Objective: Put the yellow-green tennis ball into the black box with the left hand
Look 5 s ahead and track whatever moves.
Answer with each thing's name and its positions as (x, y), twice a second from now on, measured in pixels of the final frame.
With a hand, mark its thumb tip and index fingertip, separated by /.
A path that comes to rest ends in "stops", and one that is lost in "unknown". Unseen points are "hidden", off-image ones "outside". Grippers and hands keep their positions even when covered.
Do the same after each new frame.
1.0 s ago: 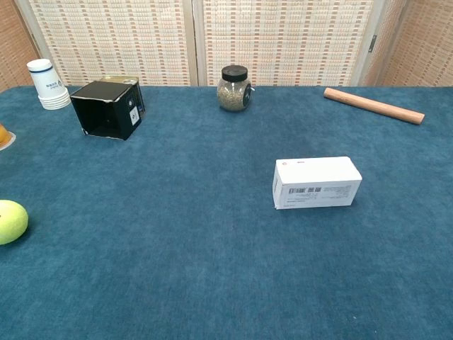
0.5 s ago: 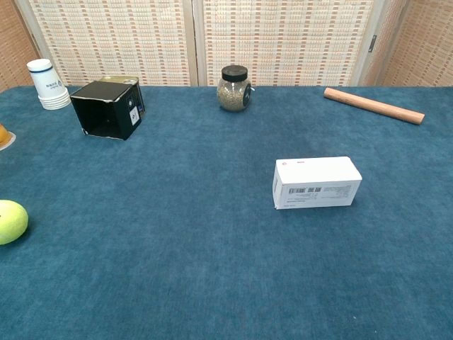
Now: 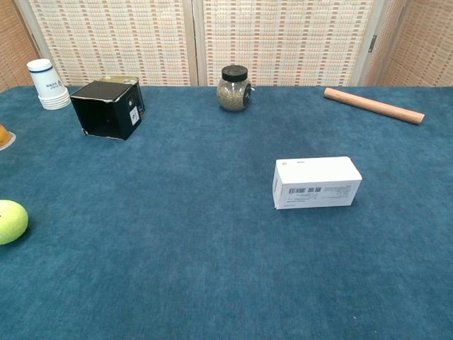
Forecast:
yellow-green tennis ball: (5, 222) (5, 222) (5, 222) (5, 222) (5, 222) (8, 218) (22, 202) (46, 179) (72, 161) (93, 149) (96, 148)
left robot hand: outside outside outside outside outside outside (19, 232)/(9, 237) (48, 205)/(32, 213) (74, 185)/(57, 191) (86, 172)/(70, 177) (96, 170)/(80, 174)

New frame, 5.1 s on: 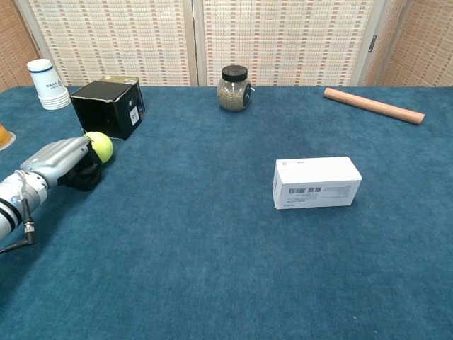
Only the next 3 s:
yellow-green tennis ball: (96, 148) (96, 147) (118, 118) (107, 114) (105, 115) stops
left robot hand: (98, 170)/(82, 174) (93, 164)/(79, 168) (118, 123)/(111, 101) (105, 114)/(97, 96) (95, 113)/(89, 96) (79, 113)/(76, 99) (71, 115)/(68, 101)

